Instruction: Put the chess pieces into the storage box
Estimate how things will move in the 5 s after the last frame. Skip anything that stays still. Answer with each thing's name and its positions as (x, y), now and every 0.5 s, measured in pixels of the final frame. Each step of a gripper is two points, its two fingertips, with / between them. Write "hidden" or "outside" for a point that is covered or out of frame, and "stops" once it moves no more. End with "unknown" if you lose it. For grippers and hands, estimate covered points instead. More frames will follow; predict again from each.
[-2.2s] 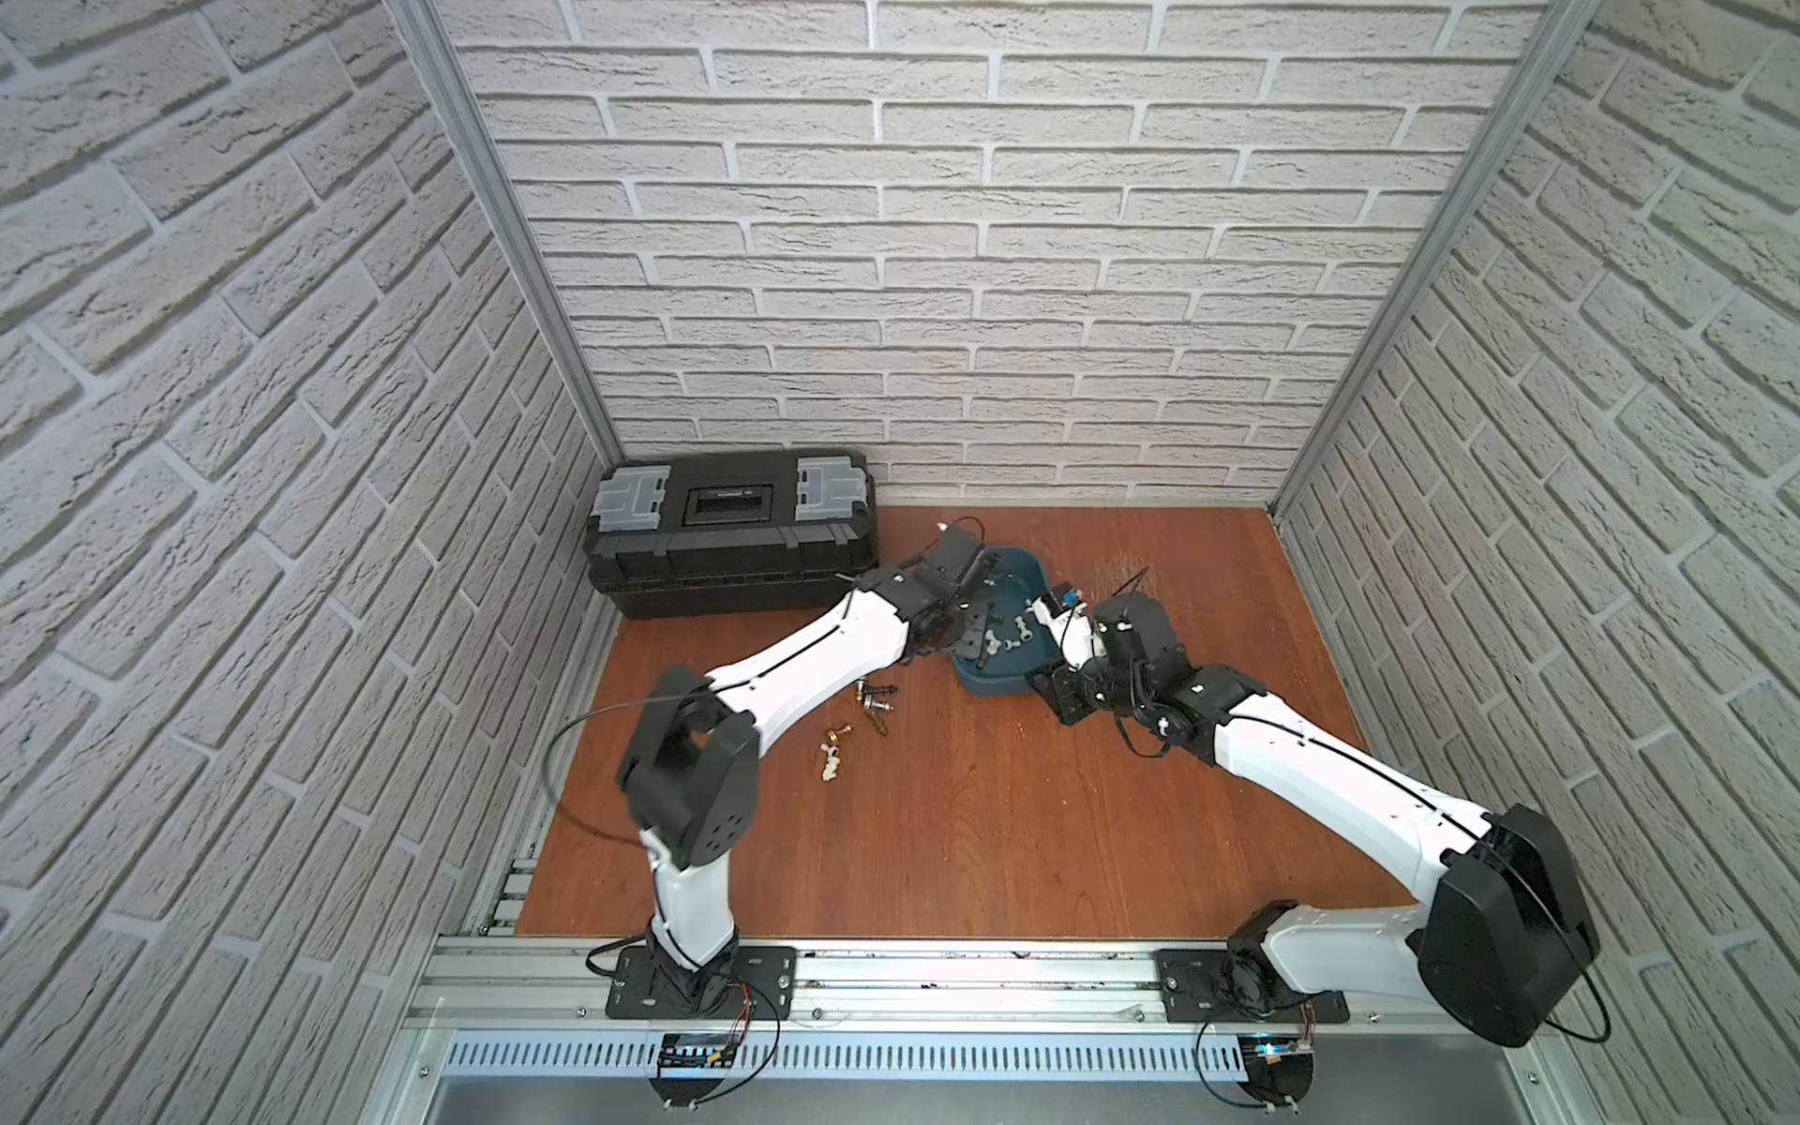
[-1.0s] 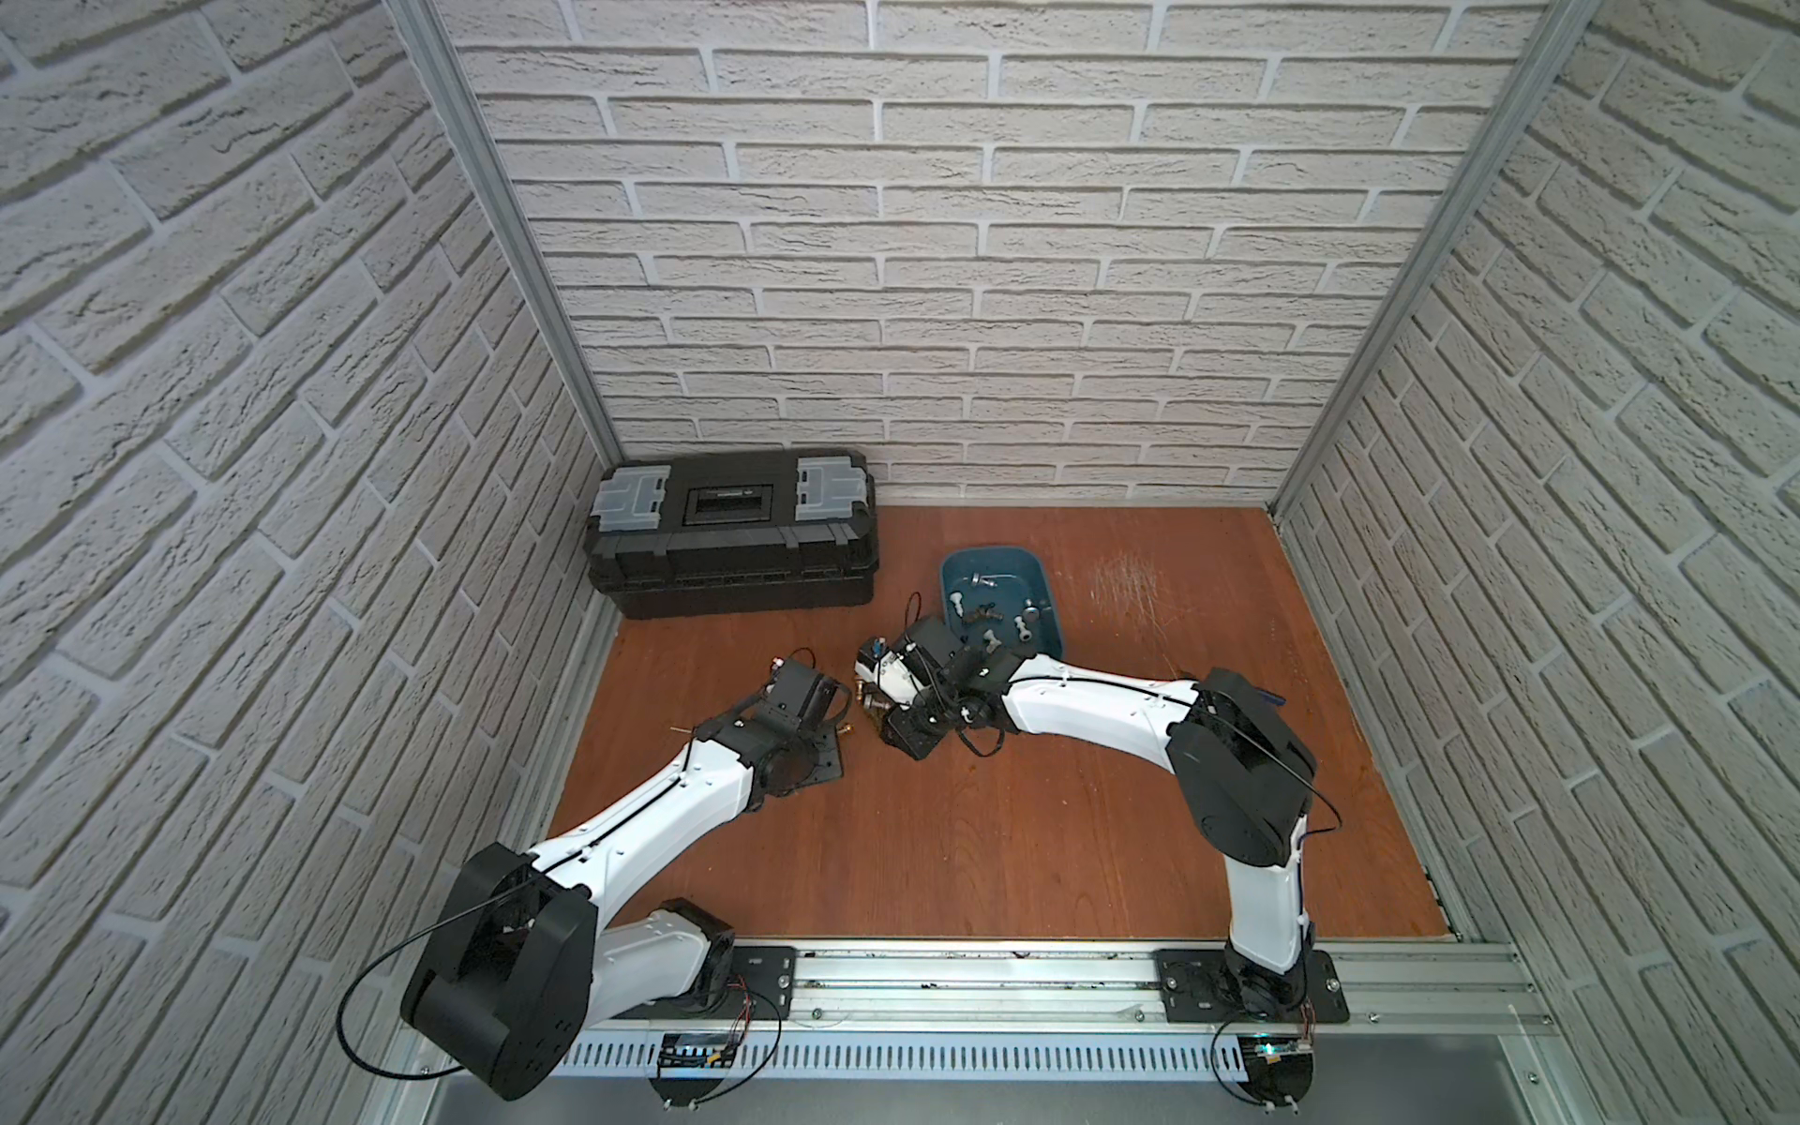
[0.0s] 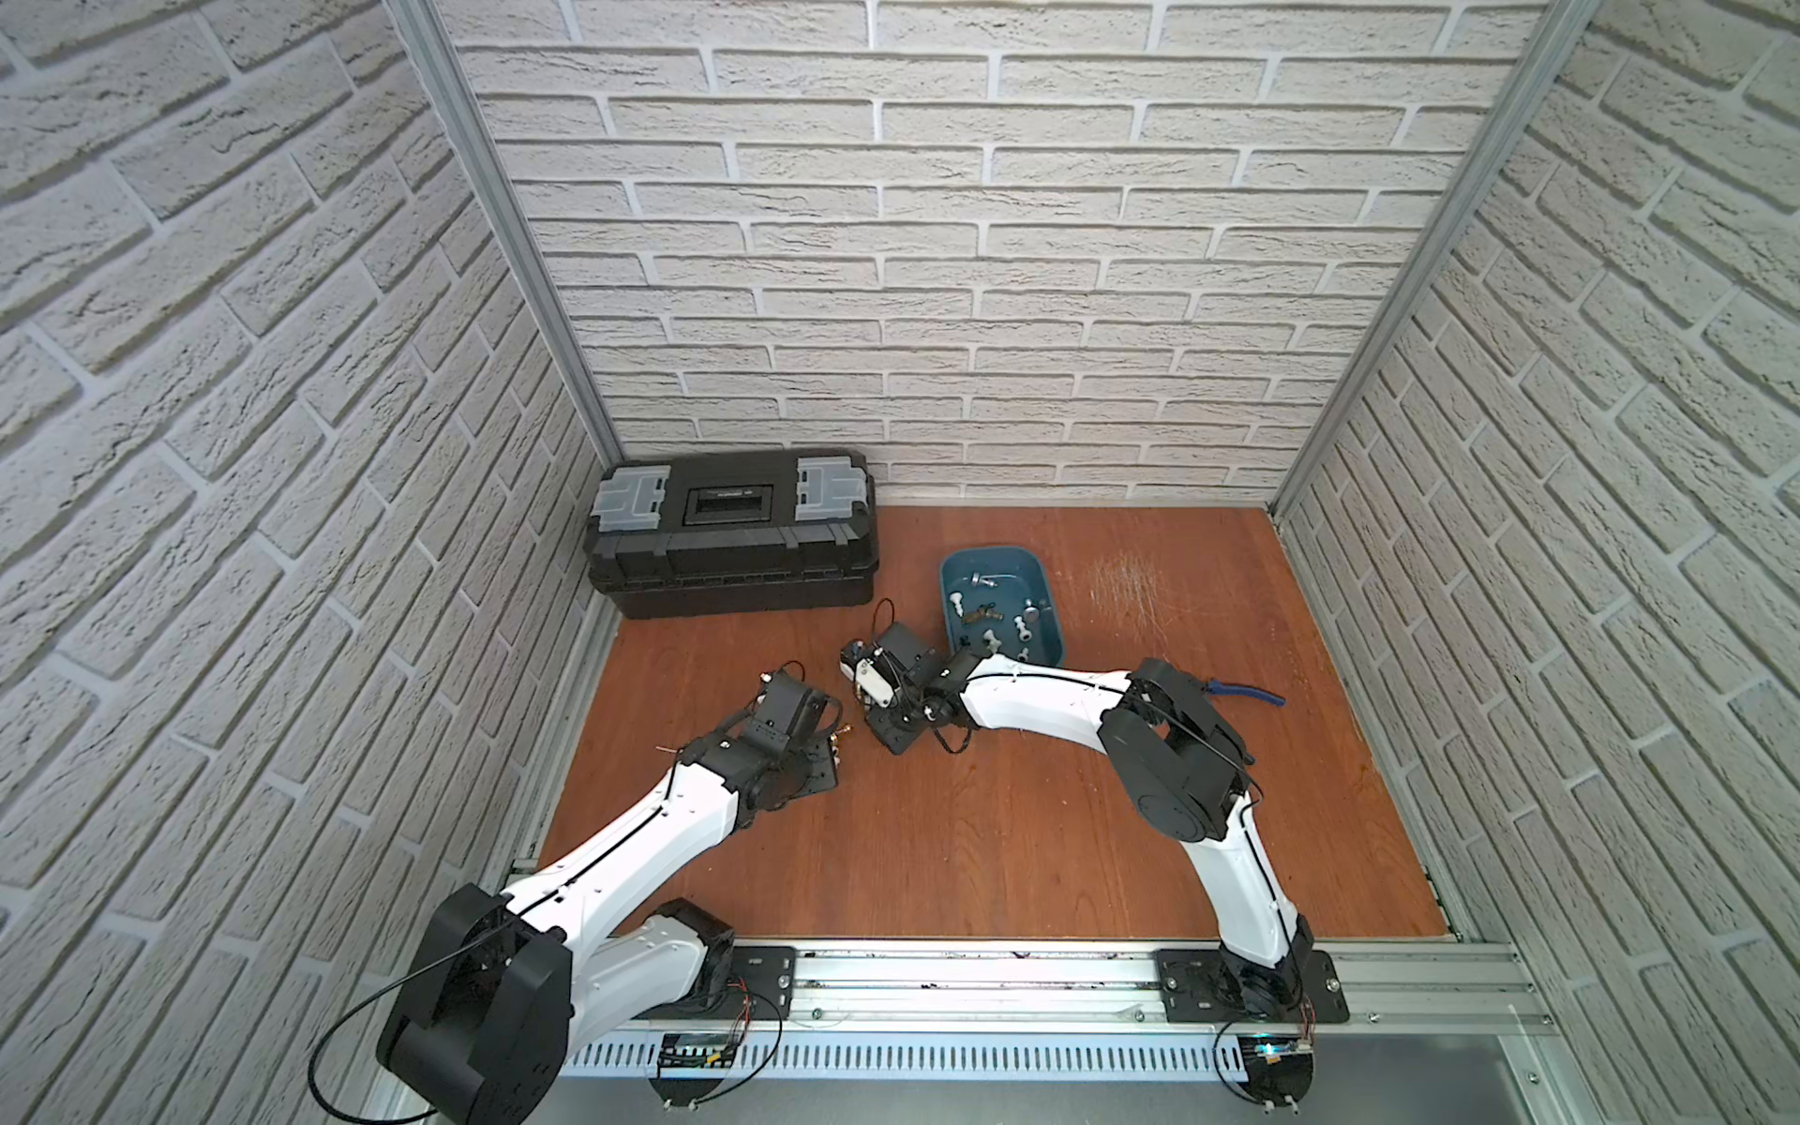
black chess piece: hidden hidden (889, 728) (911, 745) hidden hidden hidden (901, 748) (912, 746) (920, 755) (926, 762)
silver chess piece: hidden (869, 748) (883, 779) (922, 771) (931, 748) hidden hidden hidden hidden hidden hidden
robot's left gripper: (795, 774)/(828, 762) (796, 776)/(829, 763) (821, 768)/(853, 758) (856, 768)/(890, 762) (876, 748)/(909, 744) (899, 726)/(930, 729) (900, 736)/(927, 741) (911, 735)/(935, 740) (930, 726)/(947, 730) (924, 721)/(941, 724) (960, 629)/(977, 632)
robot's right gripper: (880, 722)/(886, 716) (871, 733)/(877, 727) (916, 691)/(922, 686) (998, 600)/(1005, 597) (1008, 600)/(1025, 593) (1028, 671)/(1045, 663) (1035, 673)/(1052, 665) (1040, 682)/(1056, 675) (1040, 683)/(1055, 675) (1045, 680)/(1059, 673) (1056, 678)/(1069, 671)

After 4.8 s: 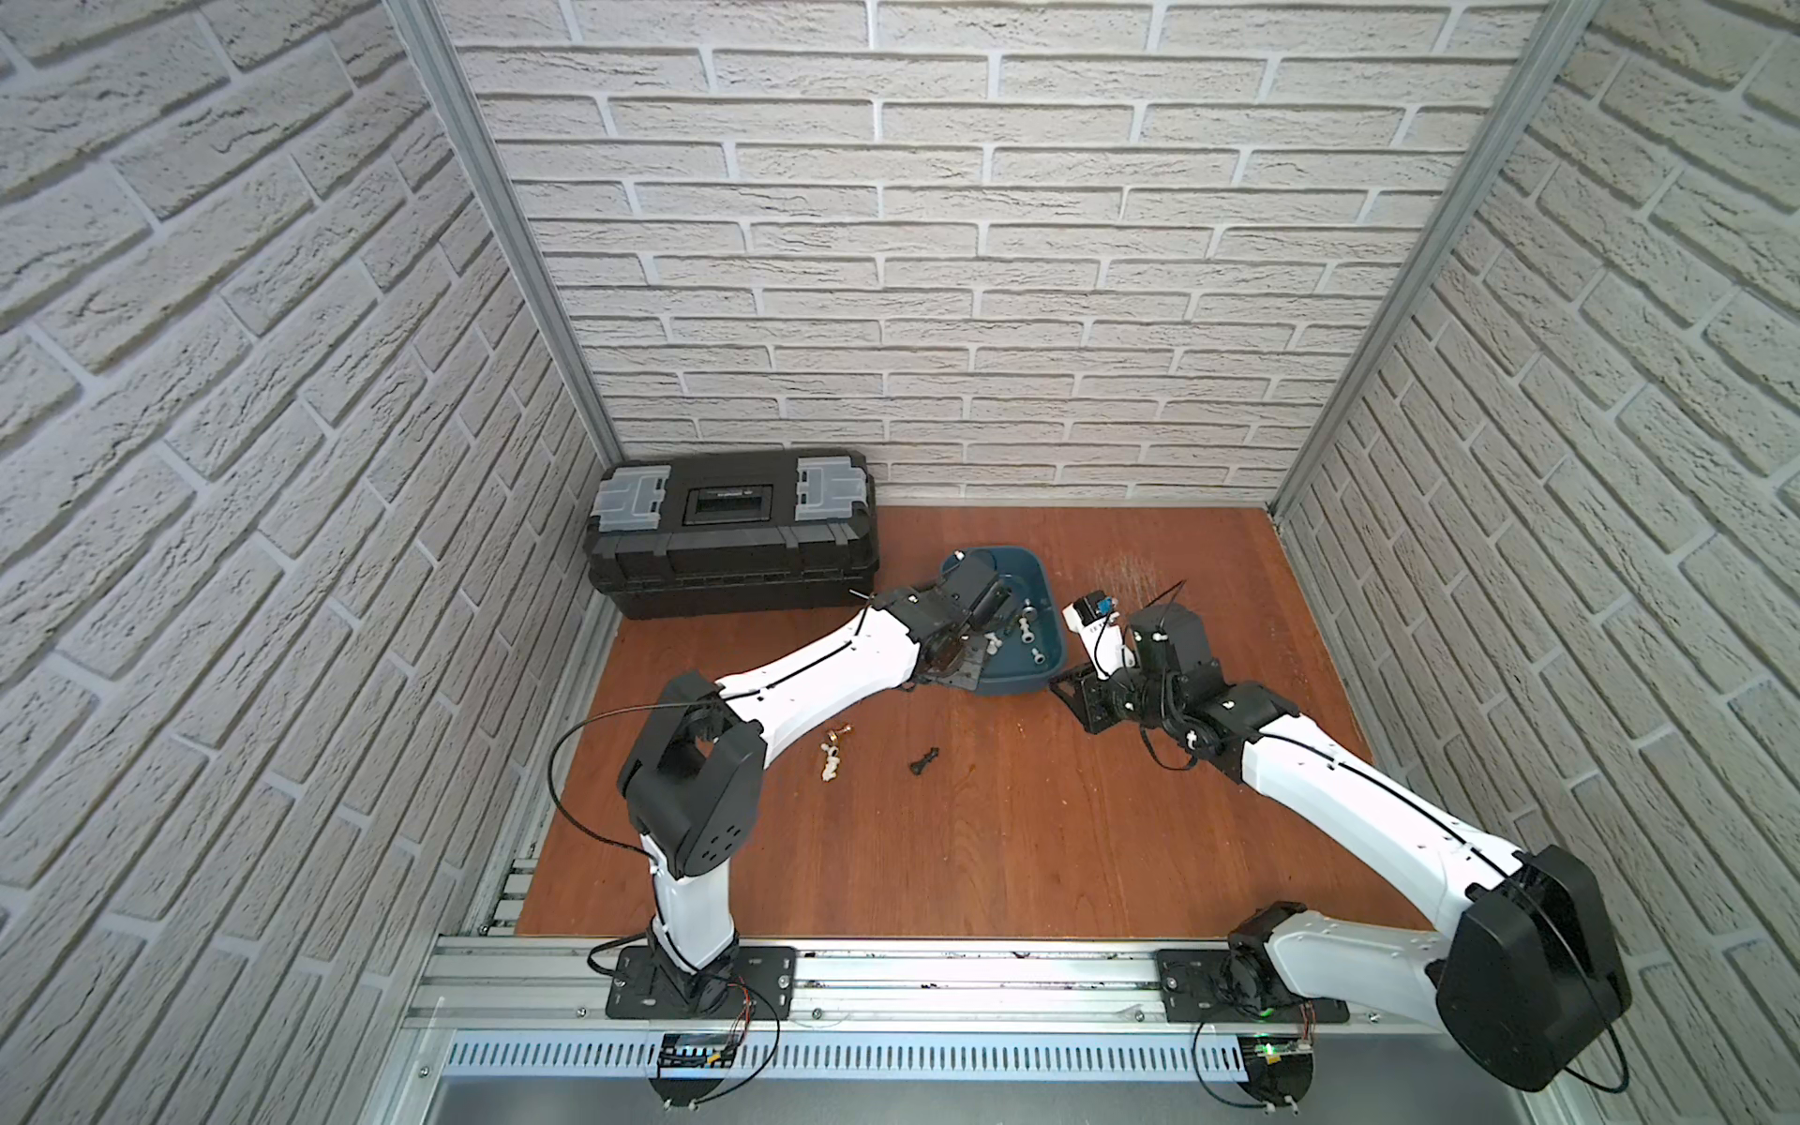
black chess piece: (922, 759) (932, 767) (945, 776) (964, 782) (983, 788) (1004, 793) hidden hidden (987, 816) (972, 838) (941, 867)
robot's left gripper: (939, 661)/(957, 664) (970, 631)/(986, 634) (966, 620)/(996, 626) (898, 655)/(933, 658) (828, 710)/(866, 709) (798, 731)/(837, 728) (794, 738)/(832, 734) stops
robot's right gripper: (1051, 680)/(1065, 673) (1062, 675)/(1077, 669) (1063, 678)/(1078, 672) (1039, 710)/(1054, 704) (1029, 757)/(1047, 747) (1022, 787)/(1041, 775) (1015, 799)/(1035, 787) (1016, 794)/(1026, 789) (995, 763)/(997, 761) (953, 781)/(969, 765) (955, 850)/(973, 829)

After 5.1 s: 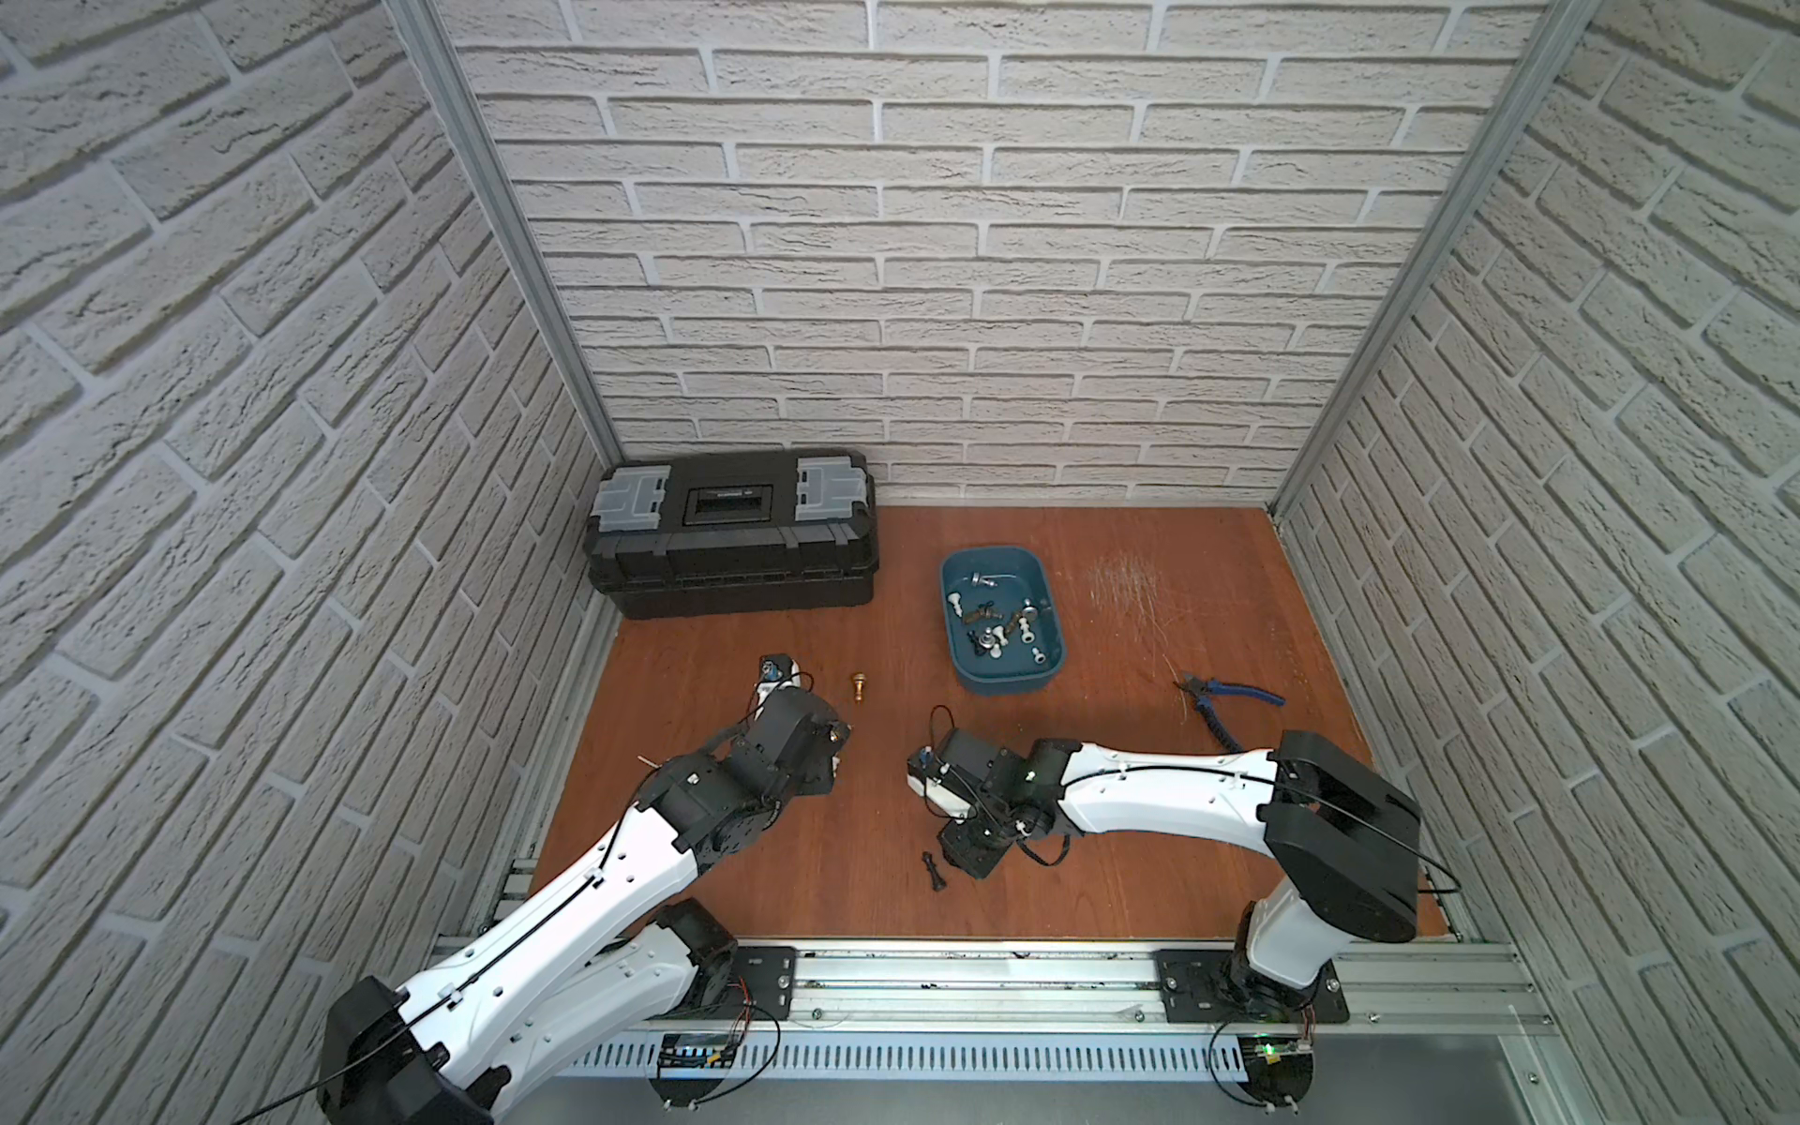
black chess piece: (934, 872) (897, 886) hidden hidden hidden (925, 928) (903, 914) hidden hidden hidden hidden
robot's left gripper: (783, 747)/(822, 739) (771, 768)/(809, 757) (749, 780)/(786, 765) (750, 789)/(787, 775) (751, 789)/(788, 775) (750, 788)/(788, 775) (752, 787)/(790, 774) (753, 790)/(791, 777) (739, 793)/(774, 777) stops
robot's right gripper: (949, 855)/(966, 834) (897, 862)/(919, 838) (878, 874)/(898, 851) (878, 893)/(894, 864) (947, 897)/(969, 872) (936, 922)/(961, 900) (920, 924)/(944, 906) (900, 933)/(918, 911) (878, 906)/(883, 875) (879, 890)/(880, 860) (877, 866)/(877, 859)

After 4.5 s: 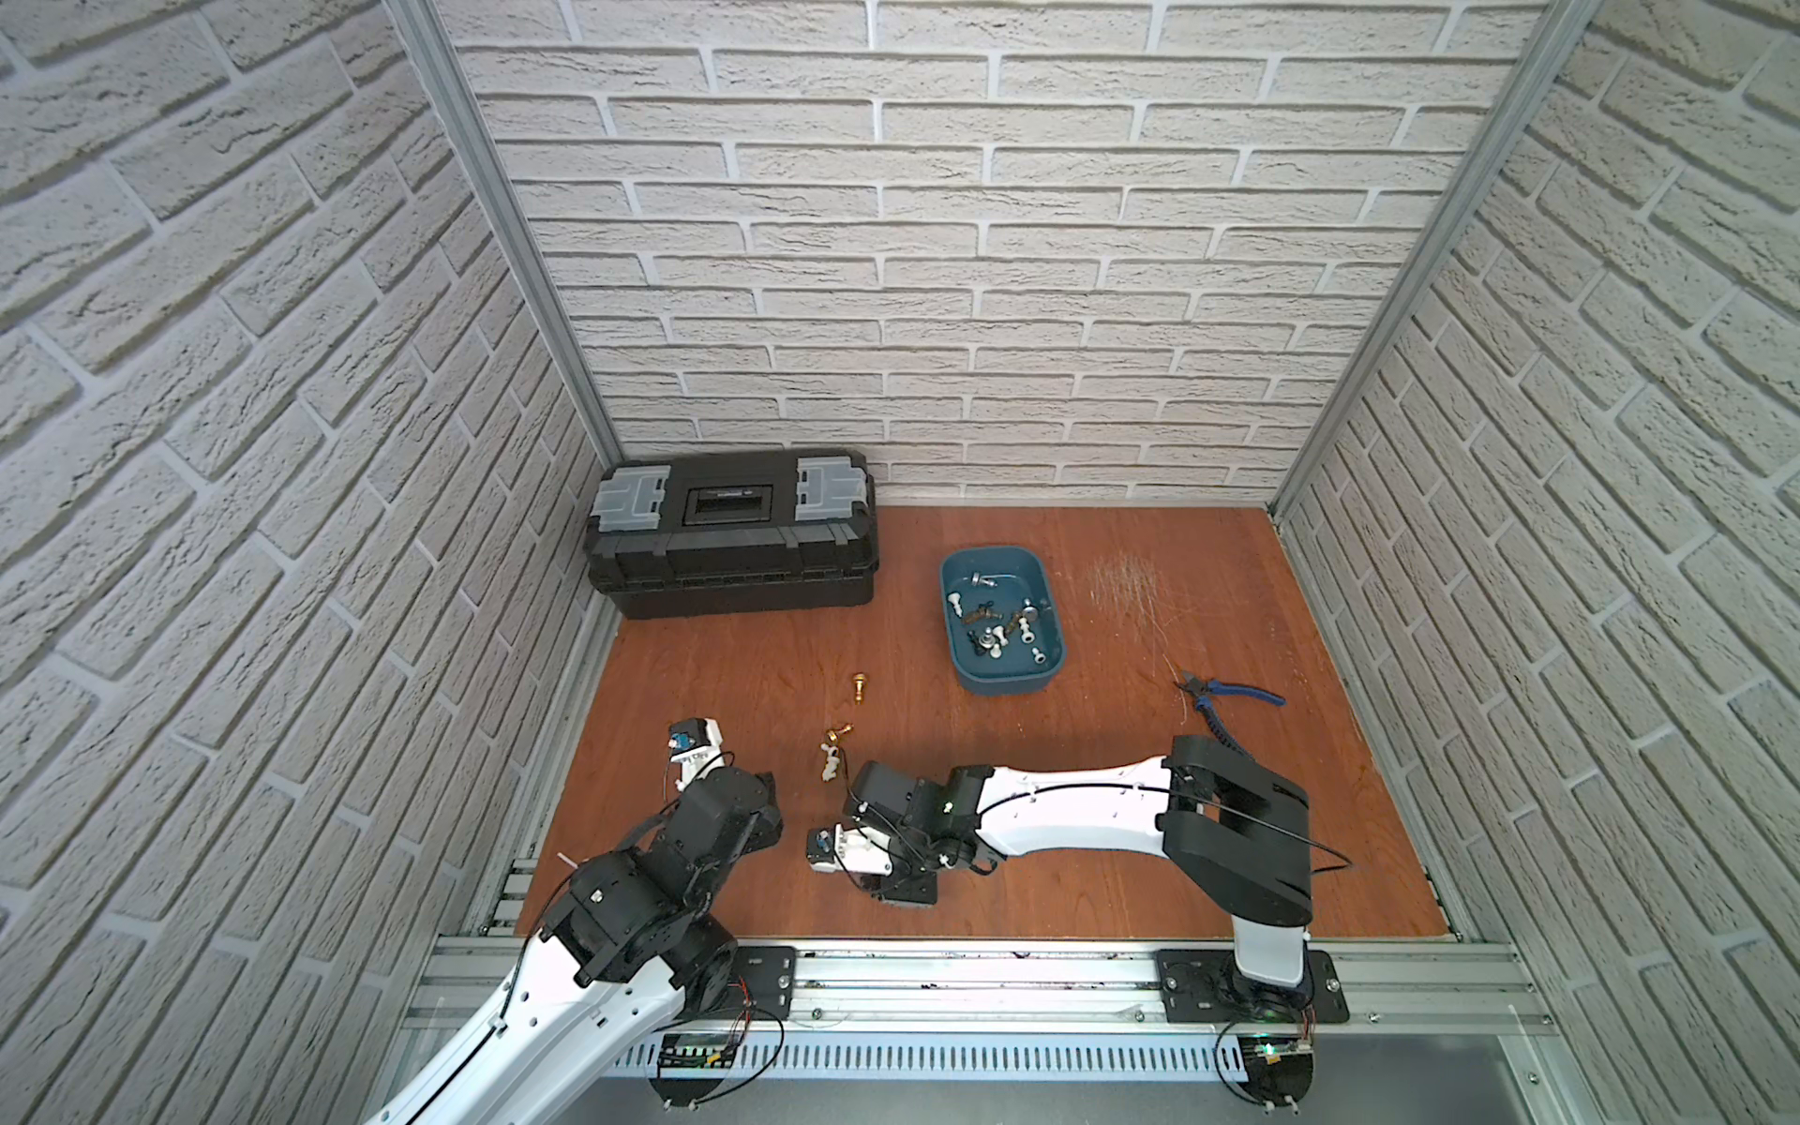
cream chess piece: (830, 768) (830, 768) (830, 768) hidden hidden hidden hidden hidden (979, 622) hidden hidden
robot's left gripper: (734, 796)/(770, 779) (733, 796)/(770, 780) (745, 779)/(783, 764) (773, 765)/(811, 752) (800, 768)/(831, 761) (823, 769)/(846, 766) (842, 769)/(854, 768) (892, 693)/(905, 691) (978, 596)/(991, 596) (975, 602)/(1004, 603) (851, 655)/(885, 653)
robot's right gripper: (879, 890)/(880, 860) (877, 866)/(878, 859) (952, 612)/(957, 609) (973, 599)/(989, 593) (1004, 634)/(1022, 627) (1002, 658)/(1018, 652) (1002, 659)/(1018, 654) (1006, 659)/(1023, 654) (1050, 633)/(1069, 629) (1037, 647)/(1054, 642) (927, 696)/(938, 684)

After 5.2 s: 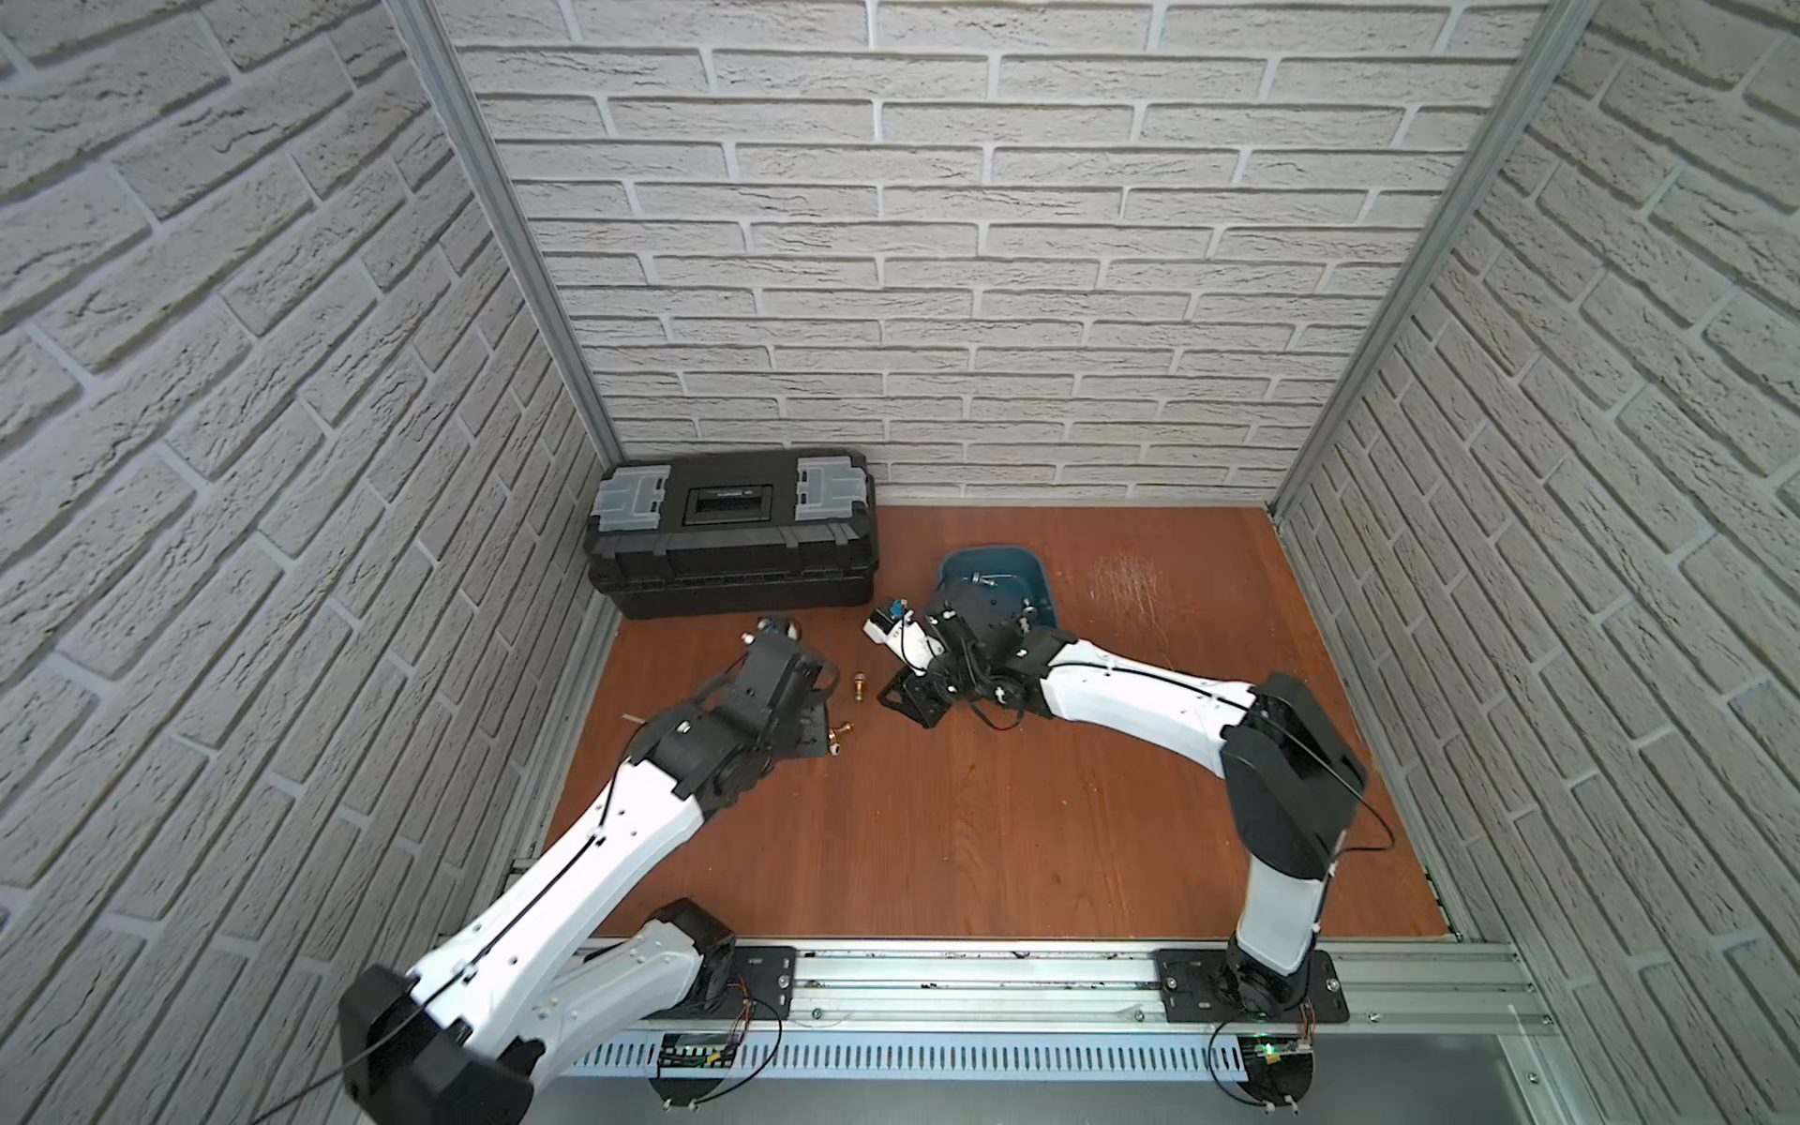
gold chess piece: (858, 686) hidden hidden hidden hidden hidden hidden hidden hidden (1029, 655) hidden
robot's left gripper: (783, 720)/(819, 712) (734, 760)/(773, 747) (739, 760)/(778, 748) (739, 760)/(778, 747) (739, 760)/(778, 748) (738, 764)/(777, 751) (767, 769)/(804, 755) (795, 755)/(831, 744) (805, 749)/(841, 739) (803, 735)/(836, 727) (824, 734)/(852, 729)
robot's right gripper: (883, 693)/(895, 680) (864, 693)/(883, 682) (855, 689)/(875, 677) (854, 679)/(867, 672) (861, 692)/(873, 685) (877, 673)/(890, 666) (1004, 616)/(1018, 612) (1017, 621)/(1030, 617) (1011, 622)/(1031, 617) (1016, 620)/(1037, 615) (1012, 658)/(1033, 653)

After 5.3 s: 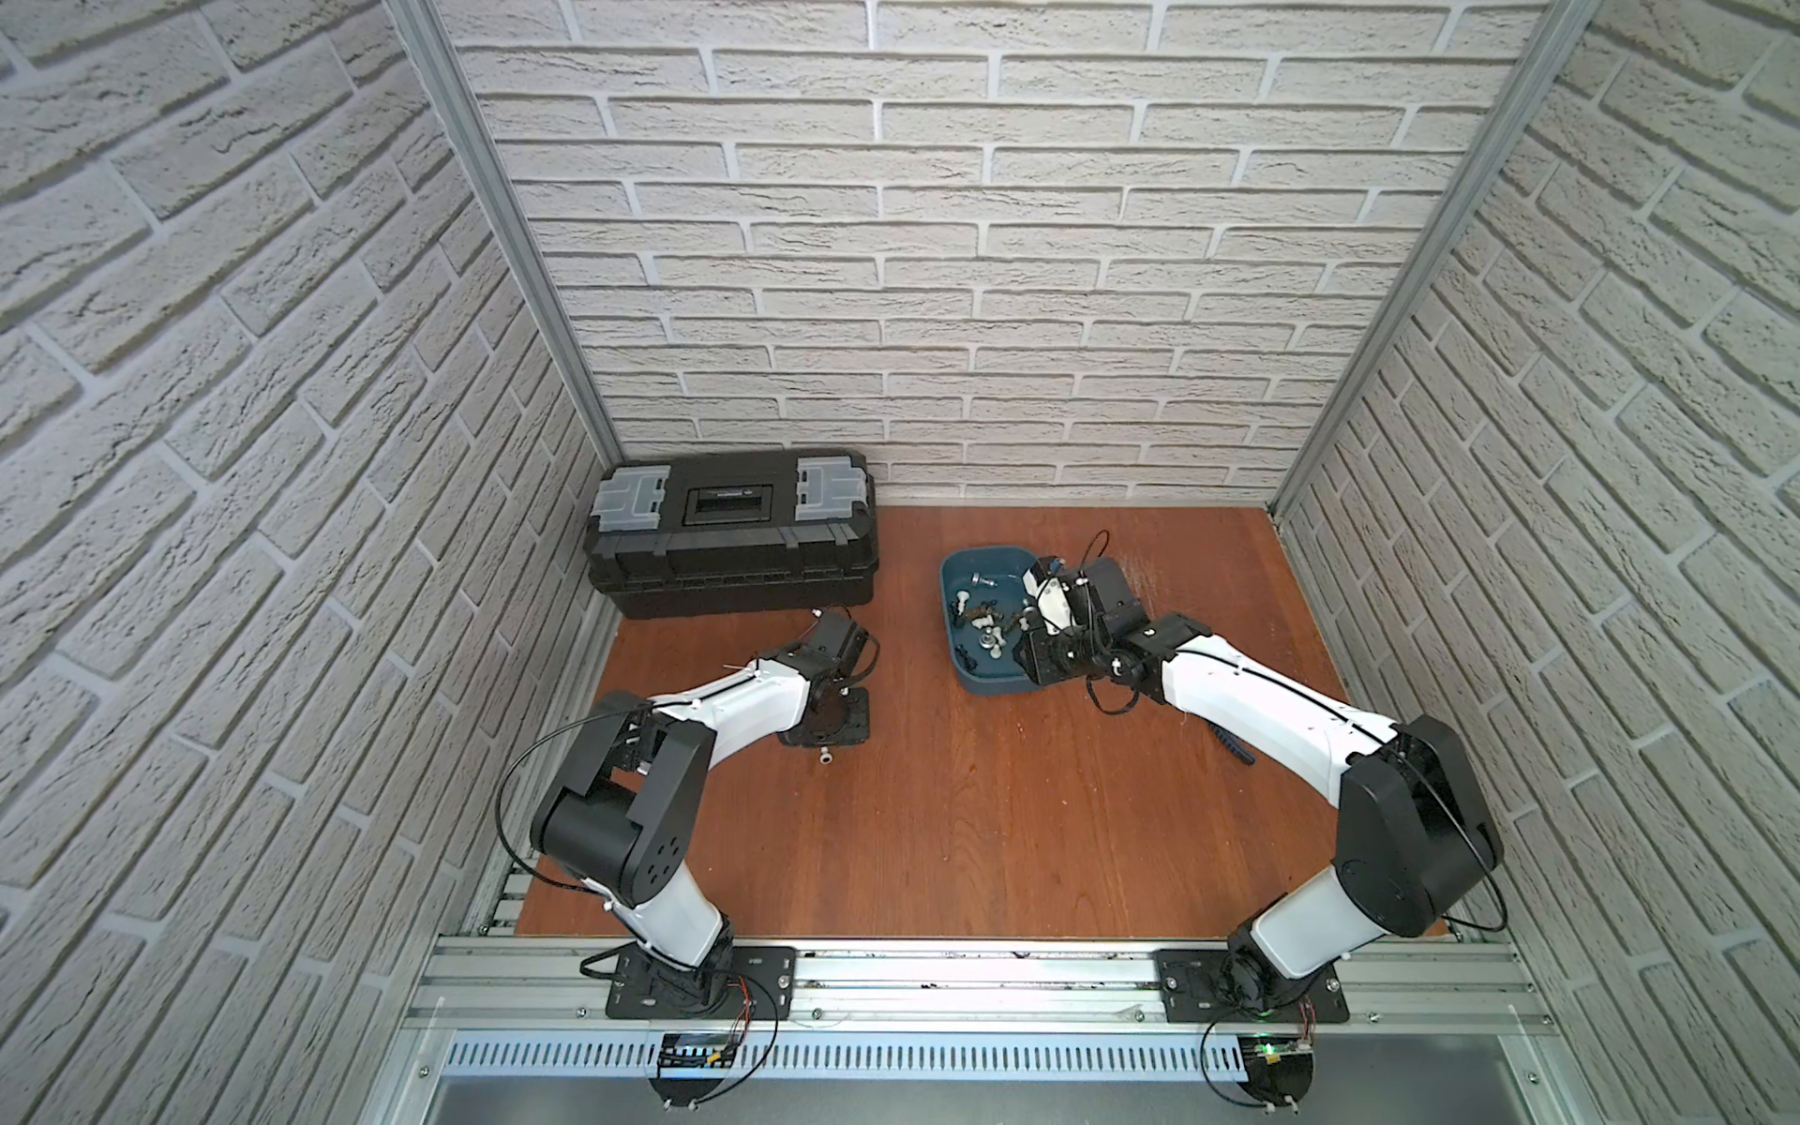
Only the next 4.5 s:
robot's left gripper: (834, 736)/(857, 731) (847, 735)/(865, 732) (849, 732)/(859, 732) (859, 730)/(868, 730) (877, 706)/(886, 706) (926, 647)/(935, 647) (992, 605)/(1005, 605) (945, 622)/(972, 624) (822, 748)/(855, 743) (825, 746)/(855, 739)
robot's right gripper: (1015, 651)/(1036, 645) (1015, 657)/(1036, 652) (1023, 653)/(1044, 648) (1036, 653)/(1058, 647) (1040, 659)/(1062, 653) (1060, 649)/(1084, 644) (1064, 653)/(1088, 648) (1060, 656)/(1084, 651) (1048, 669)/(1071, 663) (1041, 675)/(1063, 669)

